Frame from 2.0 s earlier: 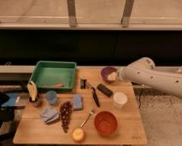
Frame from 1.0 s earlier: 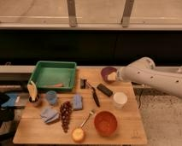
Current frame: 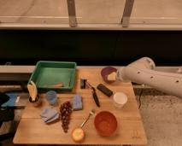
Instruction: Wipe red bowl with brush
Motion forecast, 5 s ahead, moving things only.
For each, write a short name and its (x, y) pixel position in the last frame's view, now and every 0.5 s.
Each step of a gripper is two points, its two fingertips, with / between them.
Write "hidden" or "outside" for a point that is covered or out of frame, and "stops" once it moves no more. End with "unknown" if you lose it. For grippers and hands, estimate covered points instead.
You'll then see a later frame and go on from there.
robot's right gripper: (110, 78)/(127, 78) (106, 79)/(122, 76) (99, 78)/(114, 73) (97, 81)/(112, 75) (91, 82)/(105, 76) (87, 83)/(100, 77) (87, 85)/(99, 79) (88, 87)/(99, 81) (86, 88)/(97, 82) (85, 91)/(95, 86) (90, 89)/(92, 88)

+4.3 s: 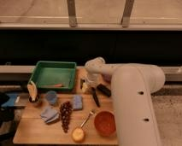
black-handled brush: (92, 91) (91, 90) (91, 88) (91, 85) (96, 81) (106, 87) (109, 95) (109, 103) (107, 107) (107, 108) (107, 113)
robot's right gripper: (85, 91)/(96, 85) (88, 90)/(93, 87) (90, 88)/(91, 88) (92, 81)/(93, 81) (97, 78)/(98, 77) (109, 82)/(110, 81) (112, 91)/(113, 90) (112, 99)/(113, 98) (108, 102)/(109, 102) (108, 102)/(109, 102) (109, 107)/(110, 107)

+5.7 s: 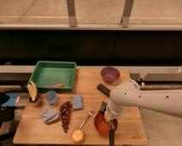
black-handled brush: (109, 123) (111, 126) (113, 128) (113, 124) (108, 122) (112, 128) (115, 130) (113, 121) (109, 124) (111, 132) (119, 132)
robot's right gripper: (111, 118)/(112, 117) (114, 123)/(115, 122) (116, 124)/(117, 124) (118, 121)/(119, 121) (110, 117)/(111, 116) (109, 124)/(110, 123) (118, 126)/(119, 126) (114, 116)/(116, 115) (110, 118)/(111, 117) (113, 128)/(114, 127) (123, 130)/(124, 129)

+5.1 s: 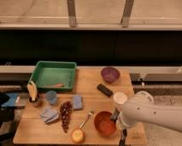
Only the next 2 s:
black-handled brush: (120, 132) (111, 125) (111, 135) (118, 136) (119, 127)
robot's right gripper: (123, 128)/(124, 127) (114, 121)/(115, 120) (113, 130)/(114, 130) (121, 132)/(122, 132) (120, 122)/(121, 121)

